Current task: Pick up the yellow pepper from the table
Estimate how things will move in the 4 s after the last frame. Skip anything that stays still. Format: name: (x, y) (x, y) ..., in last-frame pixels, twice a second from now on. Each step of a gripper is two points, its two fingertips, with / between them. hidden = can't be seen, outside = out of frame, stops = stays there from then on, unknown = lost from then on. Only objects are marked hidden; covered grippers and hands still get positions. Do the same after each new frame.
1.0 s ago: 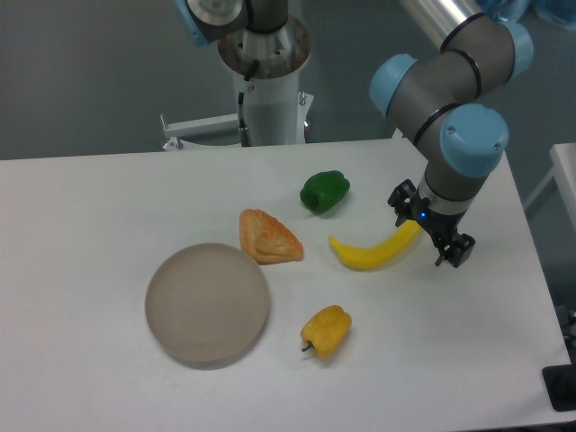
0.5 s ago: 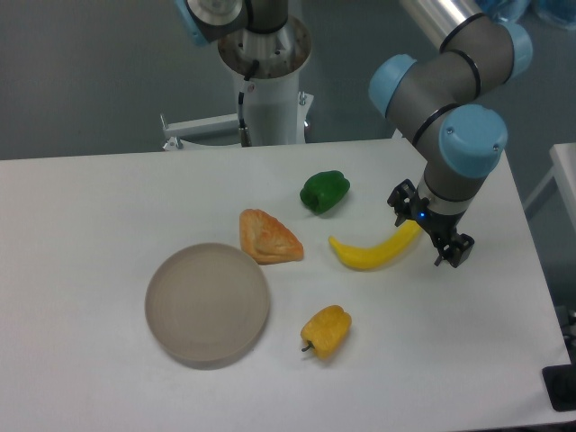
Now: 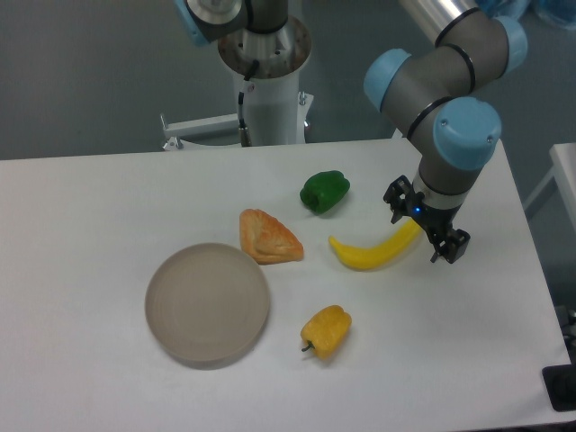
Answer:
yellow pepper: (326, 331) (326, 331) (326, 331) (326, 331) (325, 331) (329, 323) (365, 287) (403, 253) (417, 245)
gripper: (433, 257)/(397, 222) (408, 274)/(367, 242) (389, 293)/(347, 265) (360, 319)/(316, 294) (351, 333)/(310, 308) (330, 335)/(315, 324) (363, 306)/(354, 300) (412, 251)/(405, 244) (430, 247)/(423, 240)

